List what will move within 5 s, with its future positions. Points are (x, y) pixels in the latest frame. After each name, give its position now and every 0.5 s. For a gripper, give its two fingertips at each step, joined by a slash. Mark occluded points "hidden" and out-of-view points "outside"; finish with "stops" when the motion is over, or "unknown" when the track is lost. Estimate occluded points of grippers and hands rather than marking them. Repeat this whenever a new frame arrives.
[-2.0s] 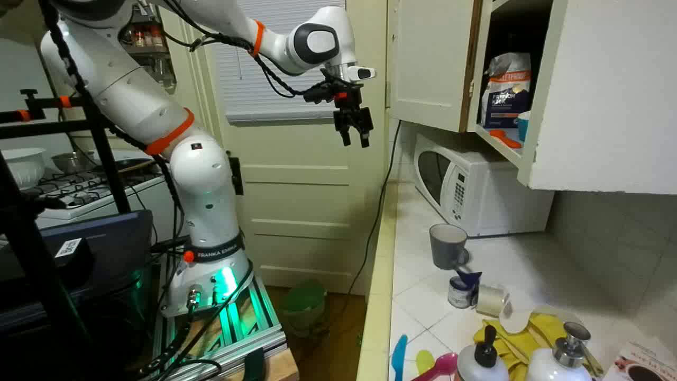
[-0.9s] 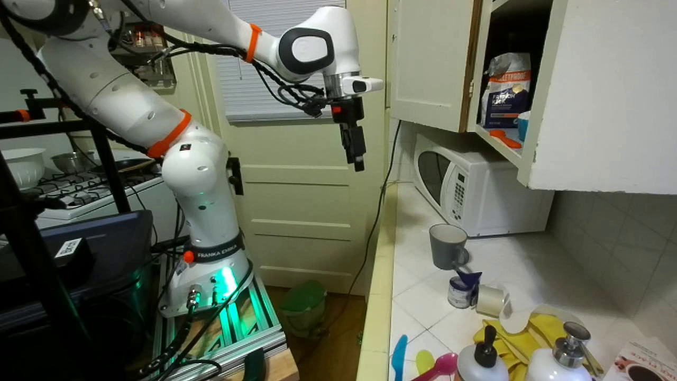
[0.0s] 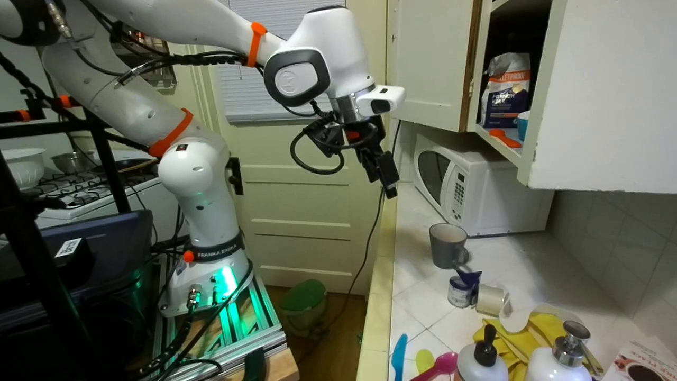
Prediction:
gripper: (392, 197)/(375, 182) (393, 198)/(375, 184) (389, 215)/(374, 197) (384, 235)/(371, 214) (384, 235)/(371, 214) (384, 235)/(372, 214) (379, 243)/(369, 221) (377, 267)/(366, 240) (384, 295)/(366, 263) (383, 302)/(365, 269) (378, 323)/(363, 286)

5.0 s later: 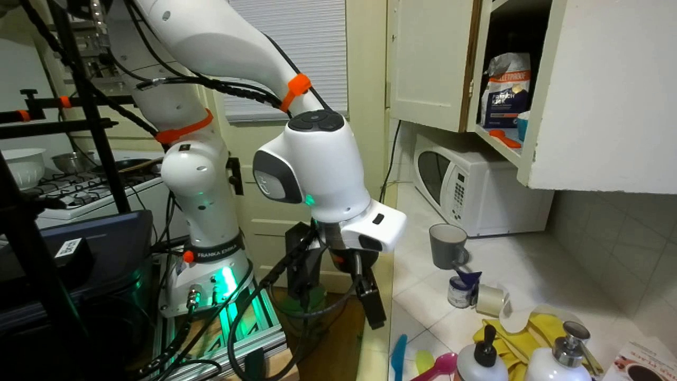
pink plastic spoon: (435, 370) (435, 370) (435, 370) (435, 370) (435, 370) (435, 370) (435, 370) (435, 370) (441, 377) (441, 374) (440, 357)
gripper: (378, 323)/(363, 286) (384, 340)/(370, 300) (393, 349)/(380, 306) (389, 364)/(379, 318) (395, 366)/(384, 320) (392, 374)/(382, 327) outside/(395, 341) outside/(406, 366) outside outside/(421, 376) (431, 367)/(426, 355)

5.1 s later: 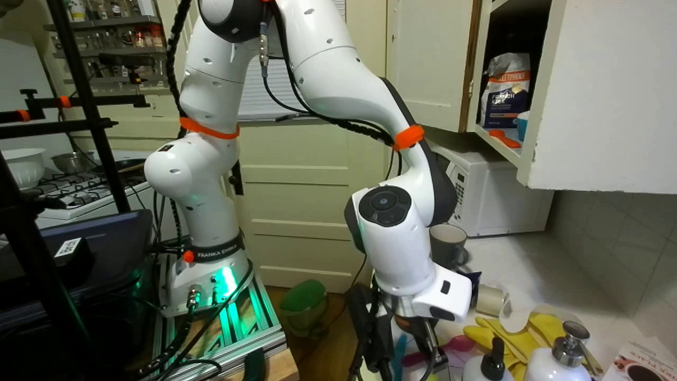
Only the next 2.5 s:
pink plastic spoon: (439, 351) (442, 329) (445, 307) (450, 284) (455, 267) (454, 263)
gripper: (431, 362)/(425, 351) (419, 349)/(412, 340) (427, 324)/(419, 320) (453, 290)/(443, 290) (459, 269)/(450, 271) (455, 266)/(446, 269)

